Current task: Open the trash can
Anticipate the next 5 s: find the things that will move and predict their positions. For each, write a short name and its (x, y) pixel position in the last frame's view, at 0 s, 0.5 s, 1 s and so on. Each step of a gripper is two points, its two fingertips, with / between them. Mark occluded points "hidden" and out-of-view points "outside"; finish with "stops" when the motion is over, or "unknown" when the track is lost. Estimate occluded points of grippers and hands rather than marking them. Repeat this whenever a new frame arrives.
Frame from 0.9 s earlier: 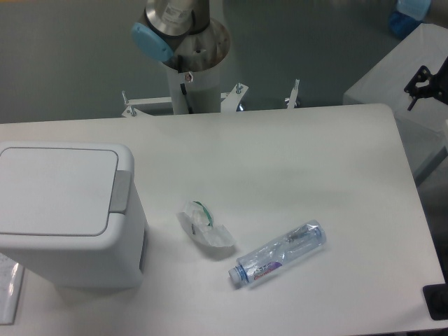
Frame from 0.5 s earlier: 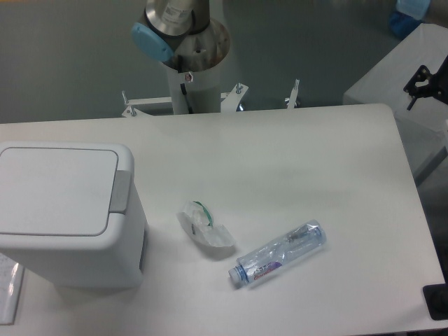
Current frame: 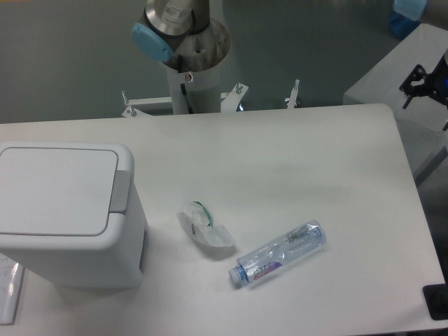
gripper: outside/(411, 108) (440, 123)/(401, 106) (421, 120)/(379, 107) (382, 107)/(340, 97) (343, 101)/(298, 92) (301, 121)/(250, 105) (264, 151)/(216, 134) (233, 185)/(183, 170) (193, 204)/(144, 188) (181, 214)/(133, 200) (181, 216)/(133, 201)

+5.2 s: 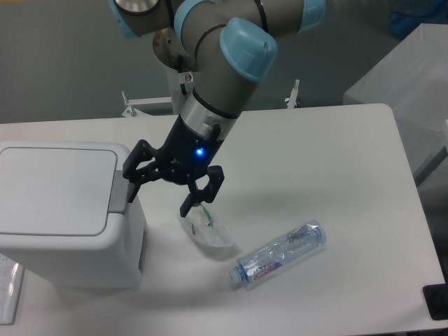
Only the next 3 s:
white trash can lid: (56, 191) (56, 191) (36, 188) (15, 185) (4, 183) stops
gripper: (181, 214)/(132, 200) (172, 214)/(124, 202) (169, 215)/(121, 203) (175, 214)/(126, 203) (180, 200)/(126, 187) (283, 183)/(229, 177) (379, 167)/(329, 168)

